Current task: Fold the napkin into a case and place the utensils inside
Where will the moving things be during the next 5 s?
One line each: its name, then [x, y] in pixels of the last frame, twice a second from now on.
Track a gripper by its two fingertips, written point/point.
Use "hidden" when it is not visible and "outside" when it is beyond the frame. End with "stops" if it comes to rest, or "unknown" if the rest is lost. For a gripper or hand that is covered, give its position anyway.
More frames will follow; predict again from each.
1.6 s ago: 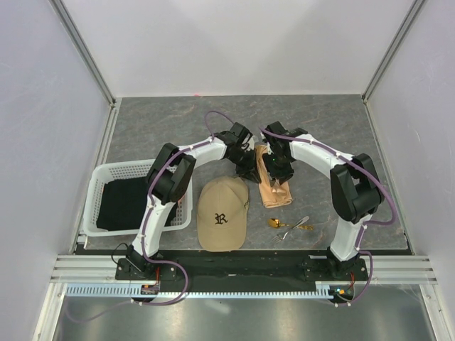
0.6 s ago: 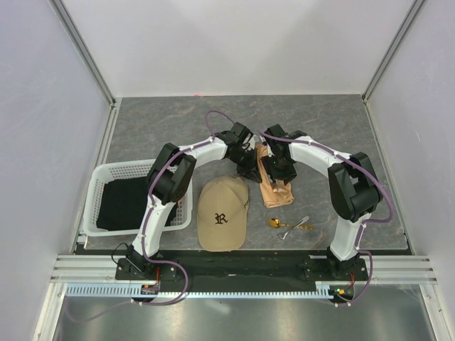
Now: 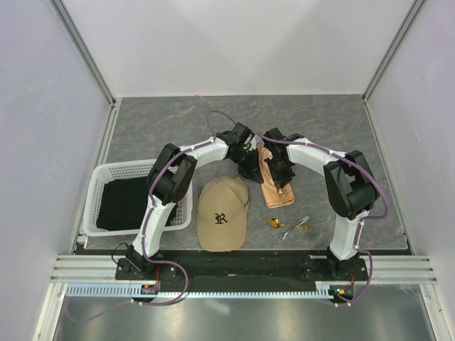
robot's left gripper: [262, 182]/[263, 182] [264, 175]/[265, 174] [264, 184]/[264, 184] [267, 187]/[268, 186] [261, 173]/[263, 173] [259, 183]/[261, 182] [265, 186]/[265, 186] [263, 185]/[264, 185] [261, 163]/[263, 162] [270, 170]/[271, 169] [269, 169]/[269, 169]
robot's right gripper: [278, 187]/[281, 187] [281, 185]/[281, 185] [274, 181]/[274, 181] [278, 184]/[278, 184] [283, 181]/[283, 181] [282, 181]/[282, 181] [269, 182]/[269, 182] [270, 191]/[270, 191] [270, 191]/[270, 191] [268, 189]/[271, 190] [271, 182]/[273, 183]

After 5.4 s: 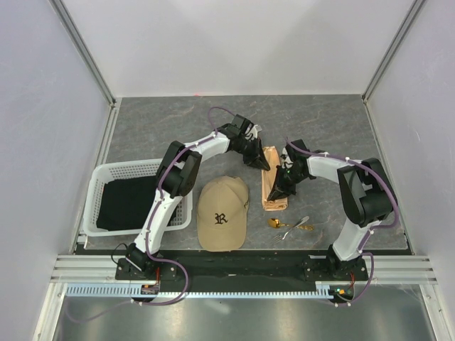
peach cloth napkin: [274, 179] [276, 178] [276, 178] [276, 177] [276, 176] [277, 175] [278, 175] [279, 176] [279, 176] [282, 173] [284, 167]
robot's left gripper: [269, 169]/[269, 169] [261, 146]/[267, 145] [255, 145]/[257, 144] [261, 155]/[263, 155] [260, 156]/[265, 157] [260, 156]/[263, 156] stops
robot's right gripper: [269, 199]/[269, 199] [273, 187]/[276, 188] [271, 155]/[273, 157] [269, 156]/[269, 156] [270, 153]/[270, 153] [269, 152]/[269, 152] [268, 152]/[268, 152] [265, 155]/[265, 155] [268, 153]/[268, 153] [258, 154]/[258, 154] [258, 154]/[258, 154]

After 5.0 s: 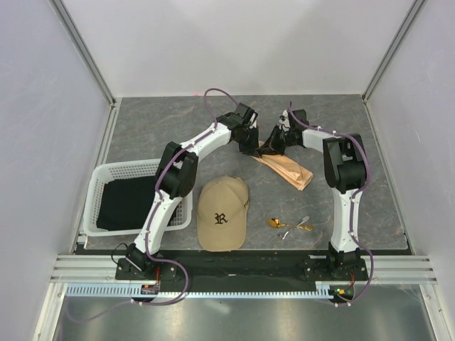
robot's left gripper: [261, 156]/[261, 156] [263, 156]/[267, 155] [266, 145]/[266, 145] [266, 149]/[266, 149] [270, 153]/[270, 153] [267, 146]/[267, 146] [260, 149]/[260, 149] [261, 160]/[261, 160] [264, 161]/[264, 161] [260, 155]/[261, 154] [240, 145]/[242, 144]
robot's right gripper: [258, 154]/[258, 154] [262, 154]/[262, 154] [266, 154]/[266, 154] [270, 159]/[270, 159] [269, 163]/[269, 163] [269, 152]/[269, 152] [268, 149]/[268, 149] [264, 153]/[264, 153] [263, 157]/[263, 157] [274, 149]/[280, 150] [265, 165]/[281, 158]

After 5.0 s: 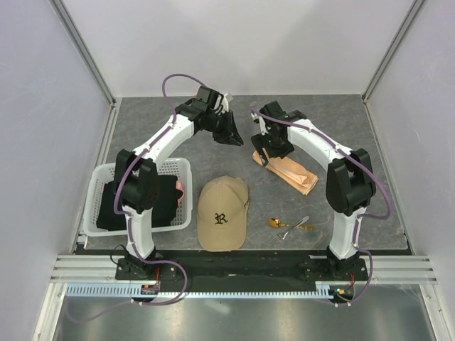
peach cloth napkin: [286, 170] [286, 170] [286, 170] [284, 171] [276, 171] [256, 173] [257, 172] [264, 171] [266, 172] stops
robot's left gripper: [241, 144]/[243, 143] [239, 148]/[240, 147] [238, 147]/[239, 147] [238, 147]/[239, 147] [236, 151]/[238, 150] [234, 149]/[235, 148] [234, 148]/[235, 147] [242, 150]/[243, 149] [262, 148]/[262, 148] [272, 151]/[272, 151] [276, 147]/[277, 147]
robot's right gripper: [265, 164]/[281, 157] [269, 172]/[285, 163] [275, 176]/[289, 168] [277, 175]/[284, 171] [275, 171]/[275, 171] [249, 166]/[249, 166] [256, 167]/[256, 167] [276, 157]/[285, 163] [262, 179]/[263, 179] [268, 193]/[268, 193] [269, 196]/[271, 197]

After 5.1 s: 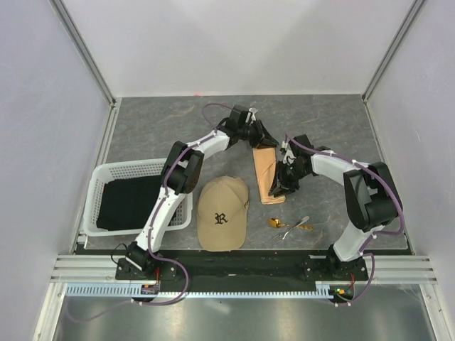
silver fork: [291, 229] [291, 229] [291, 229] [290, 229] [288, 226] [283, 202] [278, 201] [273, 197] stops
robot's left gripper: [276, 146]/[278, 144] [268, 136]/[274, 132] [274, 171]/[281, 171] [265, 187]/[274, 188] [261, 185]/[270, 186] [269, 183]/[279, 181] [273, 184]/[282, 179] [275, 179]/[275, 179] stops
robot's right gripper: [269, 194]/[274, 195] [286, 197]/[304, 210] [295, 220]/[302, 227] [288, 226]/[295, 232] [289, 228]/[289, 228] [283, 199]/[283, 199] [276, 199]/[276, 199] [271, 199]/[274, 198] [269, 200]/[273, 200] [270, 198]/[273, 198] [270, 195]/[270, 195]

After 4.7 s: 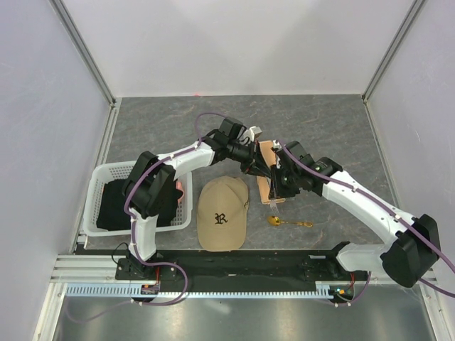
silver fork: [272, 193] [273, 194] [275, 191] [278, 182] [276, 178] [275, 178] [274, 173] [273, 168] stops
robot's left gripper: [273, 176]/[273, 176] [270, 178]/[275, 174] [268, 153]/[268, 153] [270, 149]/[270, 149] [268, 150]/[268, 150] [267, 149]/[267, 149] [268, 149]/[268, 149] [268, 150]/[268, 150] [268, 150]/[268, 150] [266, 152]/[268, 150] [272, 143]/[275, 141]
robot's right gripper: [270, 197]/[273, 197] [270, 196]/[270, 196] [273, 195]/[273, 195] [277, 189]/[277, 189] [275, 183]/[275, 183] [274, 185]/[274, 185] [274, 179]/[274, 179] [272, 173]/[272, 173] [273, 169]/[273, 169] [271, 166]/[290, 167] [291, 207]/[311, 222]

